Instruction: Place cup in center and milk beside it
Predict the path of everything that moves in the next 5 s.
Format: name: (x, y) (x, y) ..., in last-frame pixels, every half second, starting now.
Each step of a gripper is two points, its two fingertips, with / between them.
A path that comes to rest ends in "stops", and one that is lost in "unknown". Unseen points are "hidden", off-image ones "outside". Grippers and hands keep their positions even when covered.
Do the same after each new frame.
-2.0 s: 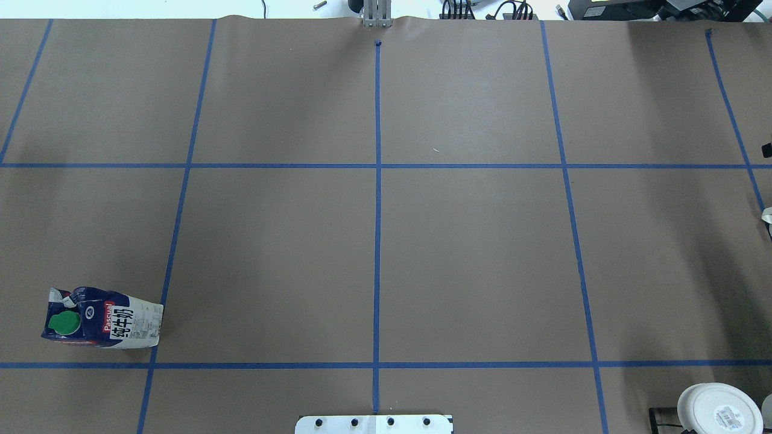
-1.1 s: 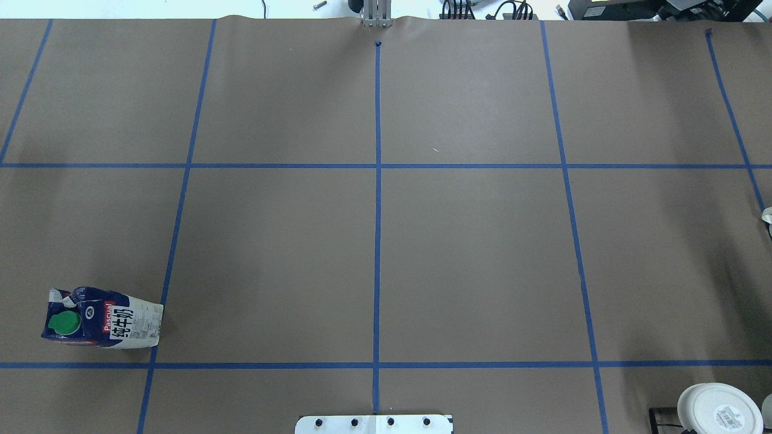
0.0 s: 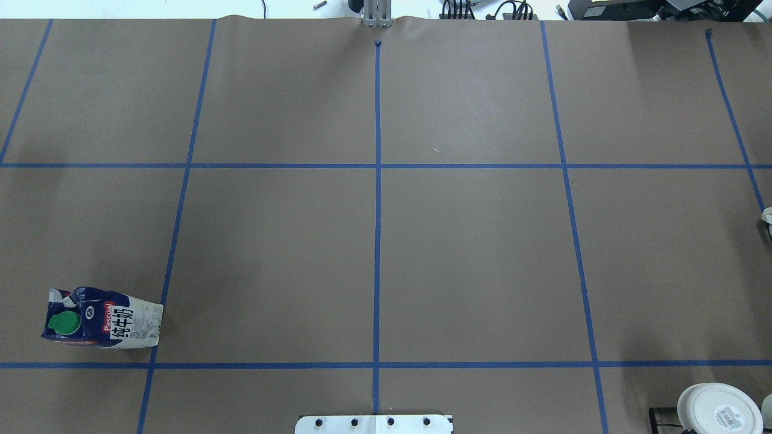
white mug: (770, 221) (770, 221) (770, 221) (769, 216) (744, 188) (645, 167) (430, 159) (398, 179) (386, 186) stops
robot's left gripper: outside outside outside outside outside outside outside outside outside/(31, 151) (58, 235)/(111, 229) (48, 289)/(106, 285)
robot's right gripper: outside outside outside outside outside (613, 159)/(616, 159) (444, 164)/(446, 164) (407, 180)/(410, 180) (398, 161)/(428, 171) (454, 137)/(498, 155) (470, 138)/(514, 155)

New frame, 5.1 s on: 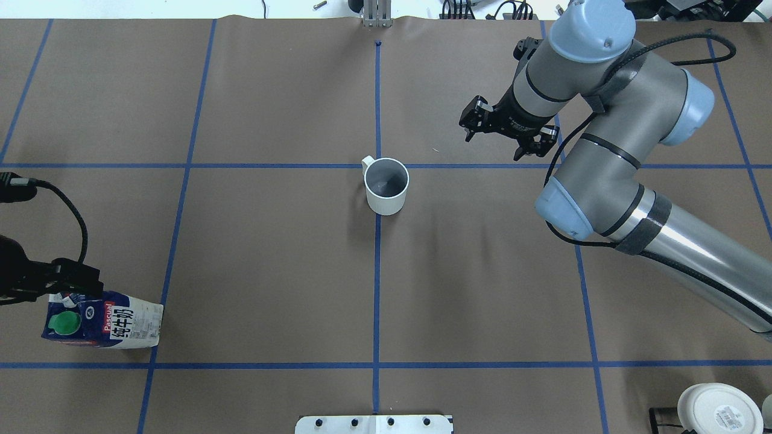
blue and white milk carton: (104, 318) (104, 318) (104, 318) (105, 317) (107, 315) (156, 266) (236, 205) (328, 149) (347, 147) stops
robot's left gripper: (47, 293)/(105, 290) (50, 303)/(109, 302) (66, 301)/(123, 300) (70, 303)/(122, 302) (81, 308)/(111, 306) (117, 268)/(146, 264) (227, 181)/(251, 177) (313, 133)/(337, 129) (323, 131)/(363, 125) (252, 121)/(307, 112) (112, 128)/(170, 128)
robot's right gripper: (471, 138)/(515, 155) (475, 140)/(519, 157) (477, 141)/(520, 158) (477, 142)/(521, 159) (476, 142)/(520, 158) (479, 140)/(523, 157) (547, 145)/(593, 160) (596, 157)/(644, 169) (599, 157)/(648, 169) (600, 157)/(649, 169) (630, 160)/(680, 168)

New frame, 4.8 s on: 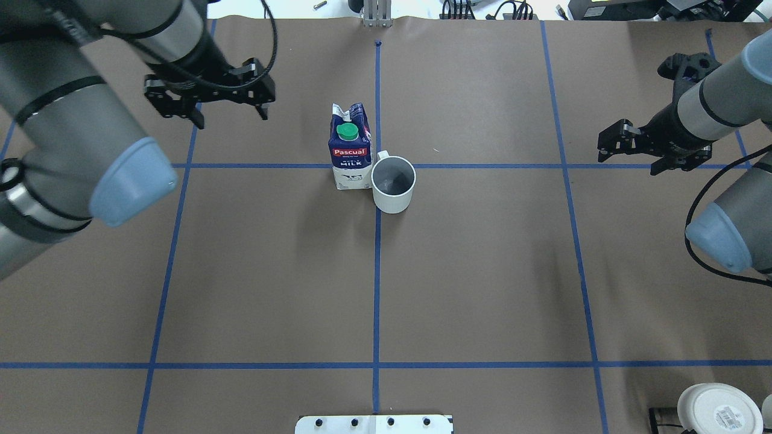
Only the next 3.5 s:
robot's left gripper: (163, 127)/(221, 123) (45, 120)/(99, 126) outside/(10, 119) outside outside outside outside outside
robot's right gripper: (612, 158)/(661, 168) (673, 163)/(725, 168) (750, 168)/outside outside outside outside stops

